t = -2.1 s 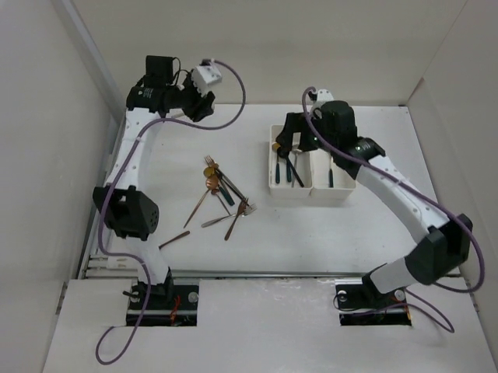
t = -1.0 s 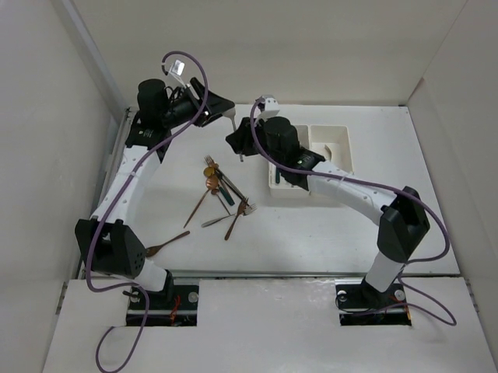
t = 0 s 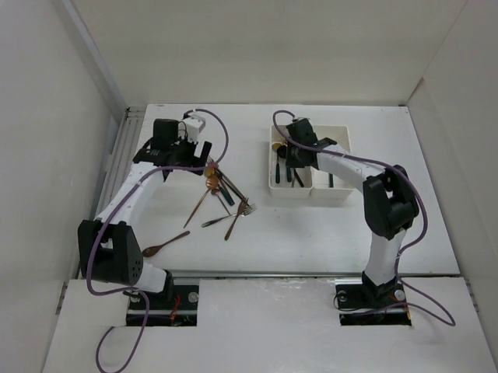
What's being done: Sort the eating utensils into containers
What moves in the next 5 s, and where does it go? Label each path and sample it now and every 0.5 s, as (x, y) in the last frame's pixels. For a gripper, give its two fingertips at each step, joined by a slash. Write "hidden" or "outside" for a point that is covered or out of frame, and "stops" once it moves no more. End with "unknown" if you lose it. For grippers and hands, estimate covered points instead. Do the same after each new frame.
long copper spoon: (201, 201) (201, 201) (201, 201) (197, 198) (193, 178) (198, 122) (214, 127) (235, 130) (283, 144) (292, 159) (293, 162)
dark wooden spoon: (166, 244) (166, 244) (166, 244) (166, 244) (166, 244) (166, 244) (166, 244) (166, 244) (166, 244) (166, 244) (177, 216)
robot's left gripper: (179, 154)/(204, 165) (168, 153)/(195, 160) (190, 186)/(209, 198) (200, 197)/(202, 198) (196, 166)/(197, 166) (200, 118)/(201, 118) (205, 128)/(207, 128) (192, 135)/(214, 140) (183, 208)/(192, 225) (173, 229)/(178, 247) (161, 240)/(161, 241)
robot's right gripper: (290, 163)/(290, 163) (279, 161)/(297, 161) (271, 157)/(289, 156) (275, 159)/(293, 157) (263, 155)/(287, 150) (204, 141)/(221, 134) (198, 146)/(200, 146) (225, 146)/(225, 146) (288, 154)/(289, 154) (281, 166)/(293, 167) (281, 160)/(293, 161)

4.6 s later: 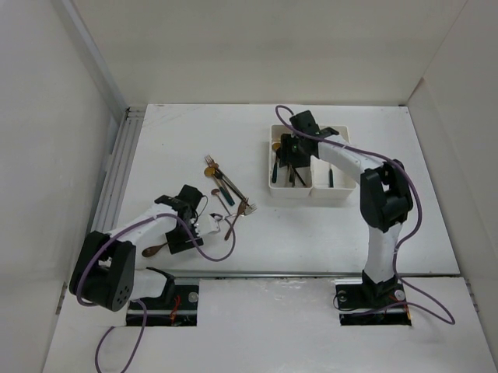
dark wooden spoon: (166, 244) (181, 208) (197, 173) hidden hidden hidden hidden hidden hidden hidden (288, 147)
robot's left gripper: (170, 232)/(174, 249) (162, 238)/(163, 239) (198, 171)/(199, 172) (229, 177)/(229, 179) (230, 182)/(230, 184) (234, 187)/(234, 189) (234, 186)/(234, 187) (237, 188)/(237, 190) (236, 181)/(236, 191) (207, 145)/(228, 165) (193, 149)/(218, 153)
robot's right gripper: (280, 166)/(293, 166) (281, 159)/(294, 159) (276, 149)/(290, 148) (247, 146)/(257, 143) (249, 173)/(256, 173) (243, 185)/(248, 184) (247, 195)/(249, 195) (243, 192)/(245, 192) (244, 191)/(244, 191) (267, 163)/(268, 163) (287, 153)/(288, 154)

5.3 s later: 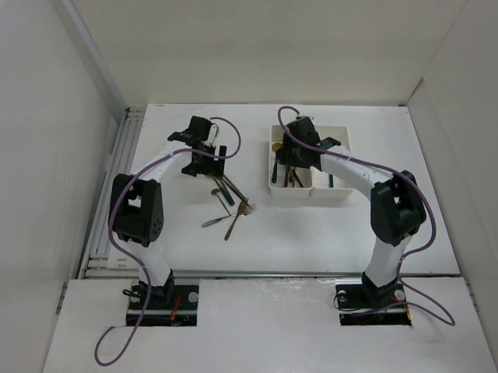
gold spoon with green handle: (219, 186) (218, 187) (214, 185) (207, 181) (208, 121) (220, 126) (255, 119) (283, 140) hidden hidden (289, 166)
small copper spoon: (221, 202) (220, 202) (210, 207) (194, 216) stops
robot's left gripper: (197, 175)/(220, 177) (206, 186)/(222, 186) (209, 185)/(212, 186) (207, 179)/(208, 179) (209, 120)/(210, 120) (221, 124)/(223, 124) (219, 131)/(234, 130) (169, 127)/(199, 128) (151, 143)/(182, 143) stops
robot's right gripper: (281, 161)/(294, 163) (282, 152)/(296, 154) (285, 154)/(299, 156) (286, 152)/(301, 154) (231, 153)/(251, 147) (209, 142)/(224, 139) (219, 149)/(221, 149) (279, 153)/(282, 153) (277, 162)/(299, 163) (239, 183)/(260, 189) (226, 213)/(244, 216)

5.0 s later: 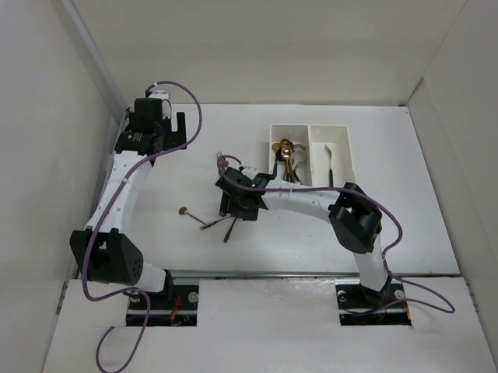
brown wooden fork: (235, 221) (235, 221) (243, 221) (271, 179) (307, 139) (322, 156) (321, 161) stops
shiny silver fork: (227, 218) (227, 218) (229, 218) (230, 219) (230, 219) (230, 219) (230, 220) (223, 185) (217, 144) (220, 129) (263, 118)
robot's left gripper: (148, 140)/(180, 140) (147, 138)/(179, 137) (146, 136)/(178, 136) (151, 136)/(180, 137) (213, 196)/(225, 216) (228, 207)/(234, 228) (237, 217)/(237, 219) (228, 202)/(229, 203) (219, 124)/(220, 124) (220, 125)/(221, 125) (204, 127)/(233, 126)
robot's right gripper: (225, 214)/(243, 218) (229, 223)/(237, 224) (241, 225)/(241, 225) (245, 189)/(245, 189) (327, 139)/(327, 139) (316, 159)/(326, 158) (319, 141)/(333, 140) (323, 129)/(341, 130) (239, 157)/(262, 149) (208, 154)/(214, 153) (241, 140)/(241, 140)

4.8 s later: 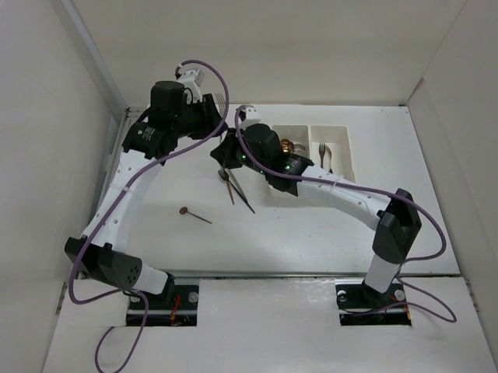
small copper spoon: (195, 215) (195, 215) (195, 215) (195, 215) hidden (195, 215) (195, 218) (229, 150) (255, 146) (277, 167) hidden
shiny silver fork: (223, 130) (296, 109) hidden (331, 166) stops
robot's left gripper: (216, 126)/(227, 125) (180, 125)/(211, 124) (177, 150)/(206, 151) (187, 168)/(212, 170) (103, 187)/(125, 171) (106, 188)/(128, 170) (108, 187)/(130, 170) (110, 186)/(132, 169) (117, 183)/(138, 168) (160, 178)/(181, 170) (217, 188)/(235, 190)
robot's right gripper: (213, 151)/(213, 151) (309, 136)/(309, 136) (330, 164)/(335, 164) (317, 149)/(337, 148) (186, 212)/(202, 197) (186, 224)/(200, 210) (189, 213)/(189, 213) (213, 141)/(213, 141) (283, 148)/(283, 148) (277, 150)/(297, 151) (264, 158)/(285, 160)

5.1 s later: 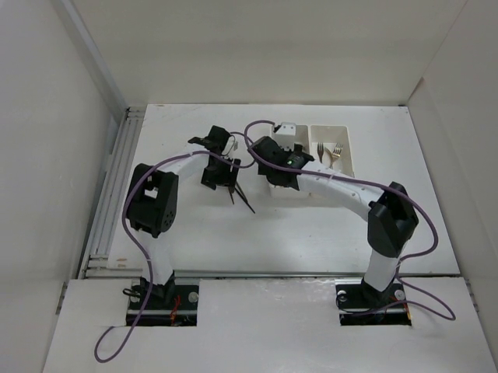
copper fork: (227, 180) (231, 179) (231, 179) (228, 178) (213, 174) (183, 166) hidden hidden (241, 141) (253, 151) (263, 147)
black fork: (237, 191) (240, 189) (240, 189) (238, 189) (228, 187) (203, 178) (228, 183) (244, 217) stops
slim grey metal fork: (233, 176) (235, 175) (235, 175) (240, 175) (260, 175) (266, 176) stops
robot's left gripper: (217, 188)/(233, 191) (221, 188)/(234, 192) (221, 186)/(234, 189) (224, 186)/(237, 189) (214, 182)/(216, 182) (183, 174)/(184, 174) (198, 166)/(199, 167) (195, 164)/(197, 165) (232, 151)/(233, 152) (246, 164)/(247, 165) (233, 155)/(253, 166)
robot's right gripper: (269, 164)/(290, 166) (276, 164)/(297, 167) (277, 164)/(298, 167) (280, 167)/(301, 170) (283, 167)/(304, 170) (275, 168)/(297, 169) (274, 167)/(296, 167) (265, 167)/(288, 167) (251, 144)/(271, 146) (239, 143)/(249, 145) (245, 147)/(245, 147)

